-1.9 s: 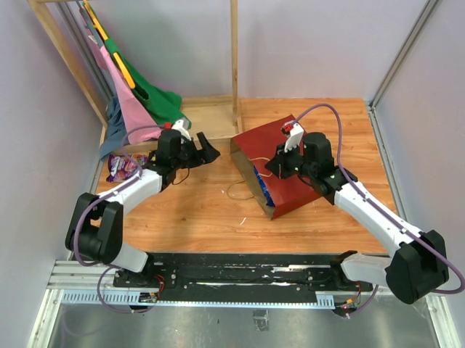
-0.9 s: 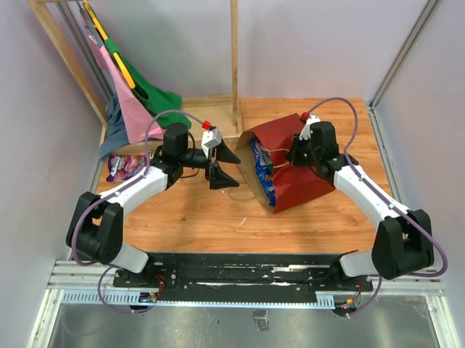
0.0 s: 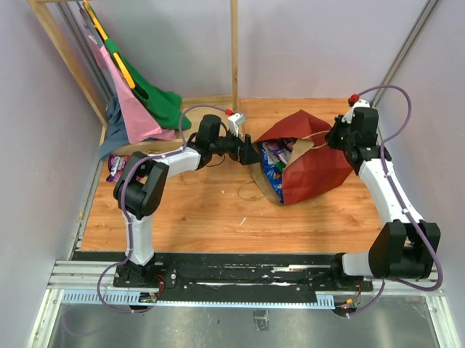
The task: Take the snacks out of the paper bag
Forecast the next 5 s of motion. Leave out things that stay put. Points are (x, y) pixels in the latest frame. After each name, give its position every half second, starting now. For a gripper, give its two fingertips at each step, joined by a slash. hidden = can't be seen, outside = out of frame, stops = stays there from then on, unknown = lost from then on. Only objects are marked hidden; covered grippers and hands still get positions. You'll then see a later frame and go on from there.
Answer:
red paper bag: (301, 158) (296, 160) (293, 161) (293, 161) (293, 161) (297, 160) (305, 157) (311, 155) (314, 152) (310, 152) (309, 152)
blue Doritos bag: (282, 168) (282, 169) (282, 169) (282, 168) (283, 168) (284, 168) (290, 168) (297, 167) (301, 163) stops
purple and white snack packet: (280, 152) hidden hidden hidden hidden hidden (283, 147) (289, 145) hidden (299, 146) (299, 147)
green snack packet: (285, 167) hidden hidden hidden hidden hidden hidden (299, 175) hidden (310, 167) hidden
robot's left gripper: (252, 152)/(263, 160) (266, 162)/(279, 168) (263, 167)/(276, 168) (278, 172)/(289, 175) (281, 166)/(296, 165) (286, 167)/(294, 163) (300, 160)/(300, 160) (310, 153)/(310, 153) (308, 158)/(315, 154) (275, 171)/(287, 169) (270, 172)/(282, 169)
robot's right gripper: (327, 136)/(327, 136) (308, 132)/(308, 132) (285, 137)/(285, 137) (285, 137)/(286, 137) (286, 137)/(286, 137) (284, 138)/(284, 138) (284, 140)/(284, 140) (296, 139)/(296, 139) (299, 133)/(299, 133) (303, 127)/(303, 127) (303, 131)/(303, 131)

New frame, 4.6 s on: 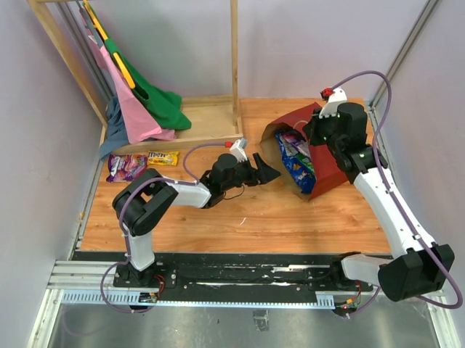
blue Doritos bag: (300, 160) (300, 160) (300, 160) (298, 161) (293, 162) (278, 163) (243, 160) (175, 177) (139, 215) (134, 213) (133, 209)
robot's left gripper: (267, 174)/(280, 172) (272, 172)/(285, 170) (277, 176)/(291, 173) (288, 171)/(301, 167) (289, 173)/(289, 173) (281, 160)/(281, 160) (251, 153)/(251, 153) (174, 163)/(174, 163) (144, 197)/(144, 197) (134, 203)/(140, 195) (125, 196)/(141, 174)

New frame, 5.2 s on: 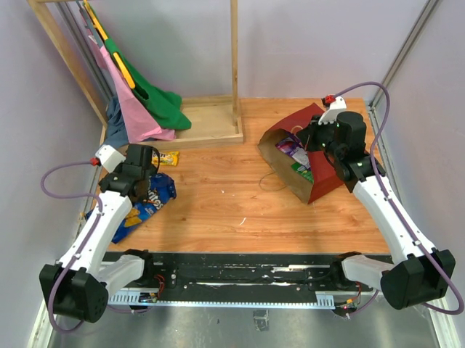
blue Doritos bag: (132, 207) (133, 208) (133, 209) (132, 210) (132, 210) (132, 210) (132, 210) (135, 209) (145, 207) (156, 204) (164, 208)
robot's left gripper: (124, 189)/(141, 168) (150, 168)/(170, 155) (198, 189)/(222, 185) (192, 200)/(211, 186) (175, 199)/(191, 182) (172, 197)/(183, 185) (176, 192)/(176, 192) (182, 196)/(182, 196) (187, 198)/(187, 198) (194, 210)/(194, 210) (194, 222)/(194, 222)
robot's right gripper: (297, 133)/(297, 133) (294, 134)/(294, 134) (289, 135)/(289, 135) (287, 136)/(287, 136) (286, 137)/(286, 137) (285, 138)/(285, 138) (282, 139)/(282, 139) (282, 139)/(282, 139) stops

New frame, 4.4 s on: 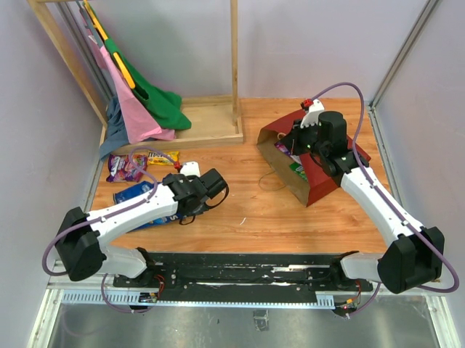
blue Doritos bag: (155, 204) (163, 208) (172, 211) (180, 215) (179, 215) (163, 208) (154, 207) (149, 206) (140, 208) stops
robot's left gripper: (194, 209)/(194, 209) (193, 223)/(193, 223) (189, 231)/(207, 234) (187, 189)/(208, 188) (168, 217)/(189, 206) (156, 216)/(172, 199) (145, 185)/(162, 168) (173, 211)/(182, 204) (159, 213)/(170, 196) (122, 213)/(130, 188) (121, 230)/(122, 205)

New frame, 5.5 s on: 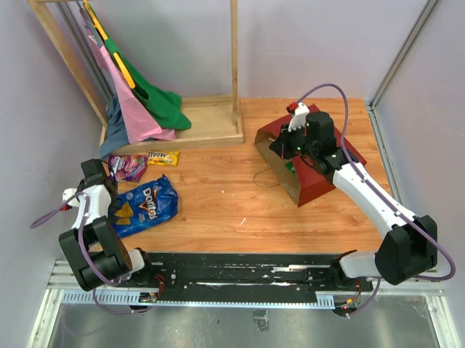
pink shirt: (132, 102) (132, 102) (132, 102) (132, 102) (132, 102) (136, 91) (125, 79) (124, 103) (131, 102) stops
robot's left gripper: (112, 218)/(111, 195) (108, 212)/(107, 189) (114, 210)/(114, 188) (112, 199)/(116, 180) (113, 186)/(121, 165) (153, 131)/(172, 121) (218, 132)/(231, 142) (236, 144)/(234, 168) (265, 143)/(270, 164) (264, 148)/(279, 154) (261, 168)/(273, 166)
robot's right gripper: (269, 147)/(269, 147) (269, 147)/(269, 147) (270, 146)/(270, 146) (269, 147)/(269, 147) (267, 149)/(268, 149) (268, 146)/(268, 146) (285, 140)/(285, 140) (306, 141)/(307, 141) (323, 136)/(323, 136) (291, 139)/(291, 139) (287, 141)/(287, 141)

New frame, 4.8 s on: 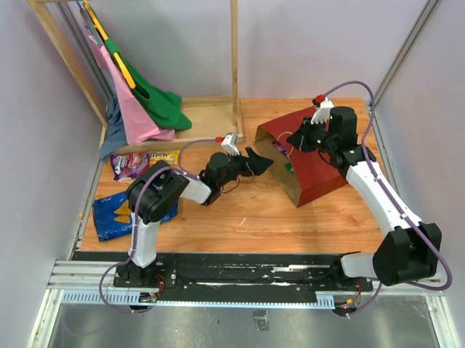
red paper bag: (307, 155) (307, 155) (307, 155) (308, 155) (317, 153) (327, 148) (326, 147) stops
purple and white snack packet: (288, 150) (288, 150) (288, 150) (290, 149) (301, 145) (309, 137) (307, 138) (306, 140) stops
green snack packet: (294, 169) hidden hidden hidden (312, 175) (313, 168) (313, 165) stops
robot's left gripper: (258, 161)/(273, 160) (284, 170)/(295, 166) (291, 174)/(306, 169) (302, 173)/(305, 172) (319, 165)/(319, 165) (321, 151)/(321, 151) (327, 145)/(327, 145) (314, 148)/(325, 145) (294, 160)/(305, 159) (266, 161)/(280, 159) (276, 162)/(291, 156)
robot's right gripper: (287, 139)/(287, 139) (287, 142)/(287, 142) (290, 143)/(290, 142) (295, 144)/(295, 144) (307, 142)/(307, 142) (313, 138)/(313, 138) (311, 131)/(311, 131) (310, 132)/(310, 132) (313, 135)/(313, 135) (308, 144)/(308, 144) (304, 150)/(304, 150)

